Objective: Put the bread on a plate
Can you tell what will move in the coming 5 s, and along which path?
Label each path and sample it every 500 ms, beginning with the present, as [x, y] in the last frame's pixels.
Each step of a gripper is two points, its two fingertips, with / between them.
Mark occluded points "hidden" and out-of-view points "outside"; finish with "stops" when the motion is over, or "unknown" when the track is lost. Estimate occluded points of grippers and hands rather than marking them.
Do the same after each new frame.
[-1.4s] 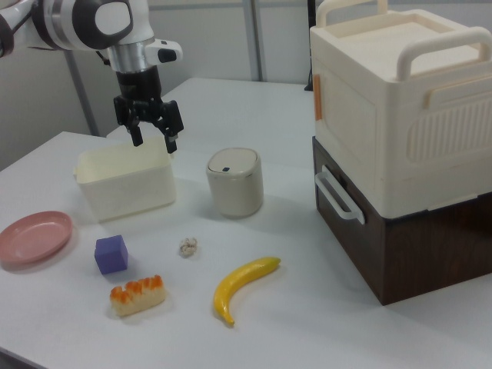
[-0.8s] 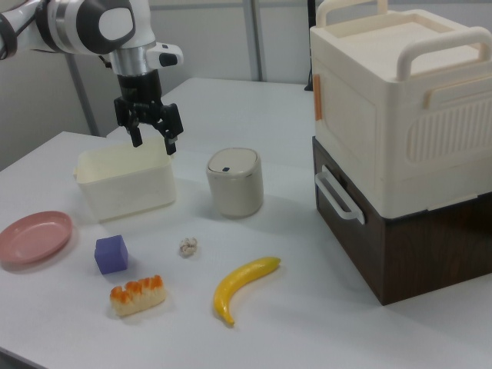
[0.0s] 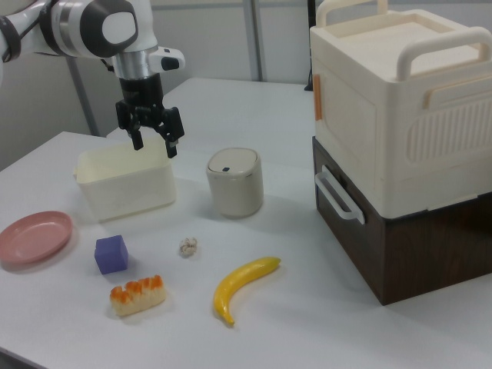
bread with orange crust: [138, 296] [138, 296] [138, 296] [138, 296] [138, 296] [138, 297] [138, 298] [124, 289] [84, 262] [44, 235] [25, 220]
gripper: [172, 156]/[141, 149] [170, 162]/[139, 154] [160, 174]/[129, 168] [144, 198]/[111, 192] [144, 216]/[115, 205] [157, 260]/[133, 244] [157, 297]/[136, 278] [152, 300]/[140, 289] [114, 277]/[103, 271] [45, 233]/[33, 226] [41, 223]/[29, 216]

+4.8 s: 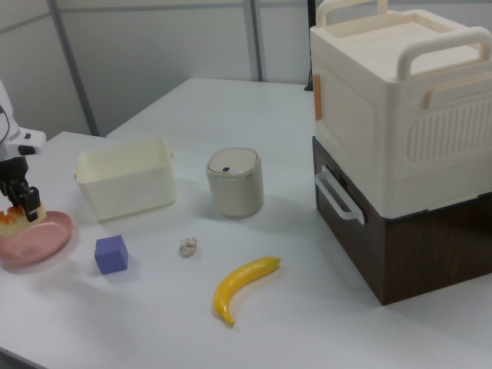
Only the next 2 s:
bread with orange crust: [20, 219] [32, 223] [45, 226] stops
gripper: [31, 218]/[19, 211] [57, 227]/[40, 218] [61, 210]/[41, 201] [111, 184]/[83, 181] [145, 172]/[114, 166]

